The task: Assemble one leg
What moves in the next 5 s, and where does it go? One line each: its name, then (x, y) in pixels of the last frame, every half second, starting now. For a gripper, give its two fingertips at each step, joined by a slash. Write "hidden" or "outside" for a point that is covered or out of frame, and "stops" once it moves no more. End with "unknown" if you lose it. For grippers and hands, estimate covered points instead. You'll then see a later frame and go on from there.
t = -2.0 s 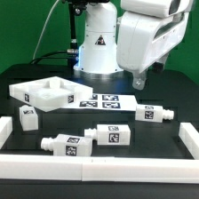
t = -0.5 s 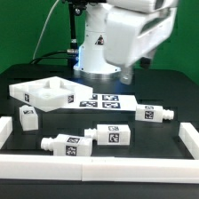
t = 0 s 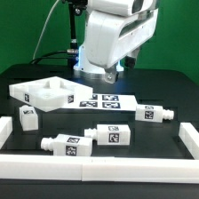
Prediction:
white table leg: (109, 135) (109, 135) (109, 135) (109, 135) (109, 134) (116, 111) (128, 87) (132, 83) (131, 84) (126, 102) (126, 102)
gripper: (112, 80)/(127, 68) (108, 97)/(115, 85) (112, 113)/(118, 101) (112, 142)/(117, 128) (113, 141)/(116, 131) (123, 110)/(127, 106) (131, 91)/(136, 88) (132, 86)/(140, 84) (130, 87)/(138, 85) (124, 103)/(132, 101) (120, 106)/(138, 102)

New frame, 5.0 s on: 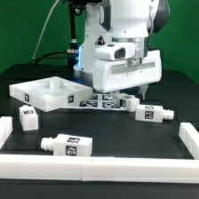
white table leg: (153, 113) (153, 113) (153, 113) (153, 114) (157, 113) (169, 110) (167, 109) stops
gripper: (120, 106)/(138, 102) (131, 97)/(146, 92) (142, 104)/(154, 97) (151, 121)/(161, 113) (152, 120)/(159, 115) (181, 112)/(184, 109) (170, 114)/(173, 111) (160, 108)/(167, 101) (118, 79)/(130, 75) (107, 77)/(117, 73) (66, 76)/(80, 72)

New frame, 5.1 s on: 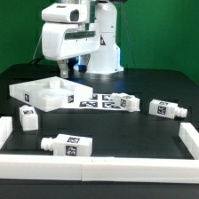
white square tabletop: (51, 93) (51, 93) (51, 93) (51, 89) (52, 86) (61, 82) (86, 87) (96, 90) (116, 100) (132, 115) (144, 129)
gripper: (66, 77)/(80, 72) (38, 81)/(53, 76) (22, 91)/(39, 84) (16, 101)/(34, 94) (22, 99)/(29, 96) (30, 80)/(32, 79) (52, 85)/(54, 85) (54, 87)/(56, 86) (77, 95)/(80, 95) (79, 97)/(82, 97) (102, 123)/(105, 123)

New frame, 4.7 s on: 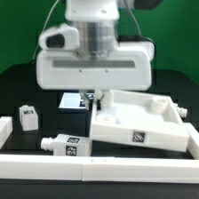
white square tabletop: (139, 121) (147, 134) (149, 138) (149, 142) stops
gripper: (89, 107)/(92, 107) (103, 127)/(106, 127) (103, 127)/(106, 127) (103, 140)/(106, 140) (103, 141)/(106, 141) (98, 120)/(128, 120) (103, 112)/(137, 112) (84, 105)/(117, 104) (82, 100)/(116, 99) (38, 87)/(72, 84) (36, 96)/(69, 91)

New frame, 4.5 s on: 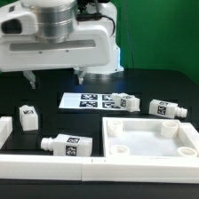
white table leg: (29, 118) (29, 118) (29, 118) (29, 118) (31, 118) (32, 118) (34, 118) (66, 95) (77, 85) (125, 82) (140, 86)
gripper: (38, 87)/(72, 84) (36, 96)/(69, 91) (12, 103)/(44, 98) (14, 110)/(46, 106) (11, 112)/(43, 108) (16, 115)/(46, 112) (25, 114)/(38, 113) (56, 90)/(70, 90) (68, 81)/(83, 82) (123, 80)/(141, 82) (126, 80)/(145, 82)

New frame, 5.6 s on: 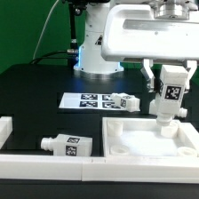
white table leg: (170, 95) (178, 105) (185, 115) (192, 125) (191, 130) (190, 134) (188, 134) (185, 134) (185, 134) (189, 135) (189, 136)
gripper: (158, 91)/(177, 92) (186, 105)/outside (192, 105)/outside (181, 119)/(197, 120) (180, 128)/(196, 129) (177, 130)/(197, 131) (162, 117)/outside (166, 114)/outside (170, 126)/outside (181, 125)/outside (181, 125)/(197, 129)

